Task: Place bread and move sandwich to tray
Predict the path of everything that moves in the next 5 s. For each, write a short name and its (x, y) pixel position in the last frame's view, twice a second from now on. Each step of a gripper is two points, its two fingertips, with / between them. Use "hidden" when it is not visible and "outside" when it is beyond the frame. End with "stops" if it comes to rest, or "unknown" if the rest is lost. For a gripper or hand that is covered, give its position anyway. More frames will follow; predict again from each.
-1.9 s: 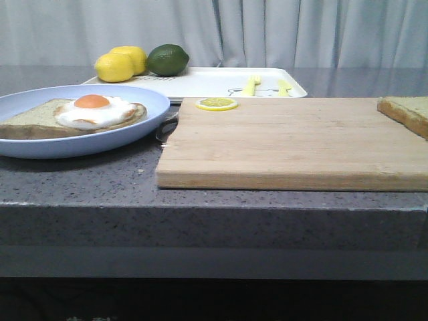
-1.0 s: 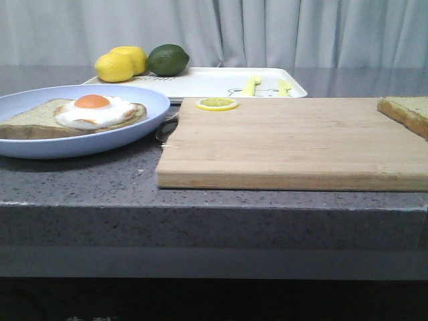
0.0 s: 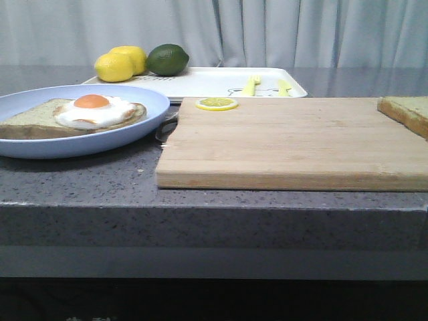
plain bread slice: (416, 114) (416, 114) (416, 114) (416, 114) (416, 114) (416, 114) (416, 114) (413, 87) (411, 59) (258, 69) (104, 79)
robot's right gripper: outside outside outside outside outside outside outside outside outside outside (128, 13)/(134, 23)

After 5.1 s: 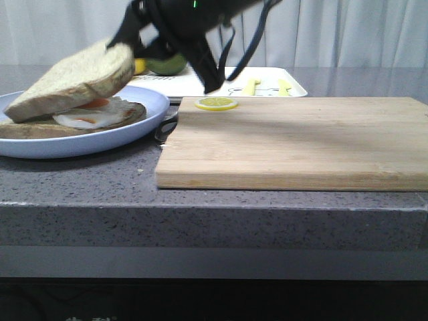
plain bread slice: (72, 82) (60, 94) stops
light blue plate: (71, 122) (53, 126) stops
bread slice with fried egg: (72, 120) (55, 124) stops
robot's right gripper: (131, 44)/(136, 53) (114, 72)/(125, 87) (127, 51)/(149, 82) outside outside outside outside stops

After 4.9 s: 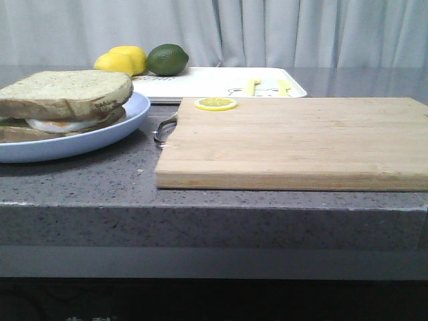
plain bread slice: (62, 94) (62, 94) (62, 94) (62, 92) (69, 76) (87, 6) hidden (203, 34) (193, 50) (196, 59) (197, 61)
light blue plate: (53, 126) (53, 126) (53, 126) (55, 125) (64, 112) (88, 28) (163, 12) (194, 55) (184, 68) (184, 76) (185, 78)
bread slice with fried egg: (55, 124) (55, 124) (55, 124) (55, 121) (60, 104) (80, 21) (154, 8) (191, 57) (182, 71) (185, 75) (186, 76)
robot's left gripper: outside outside outside outside outside outside outside (138, 52)/(139, 51) (129, 58)/(130, 57) (126, 69)/(140, 58) (112, 9)/(122, 1)

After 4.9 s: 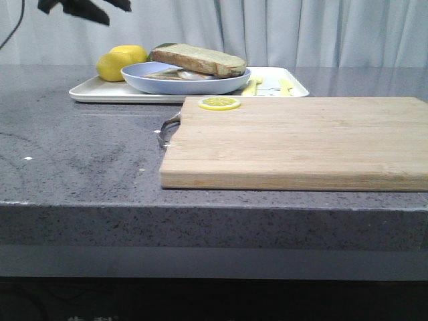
robot's left gripper: (111, 18)/(125, 6) outside (73, 5)/(73, 5) outside outside outside outside outside outside stops

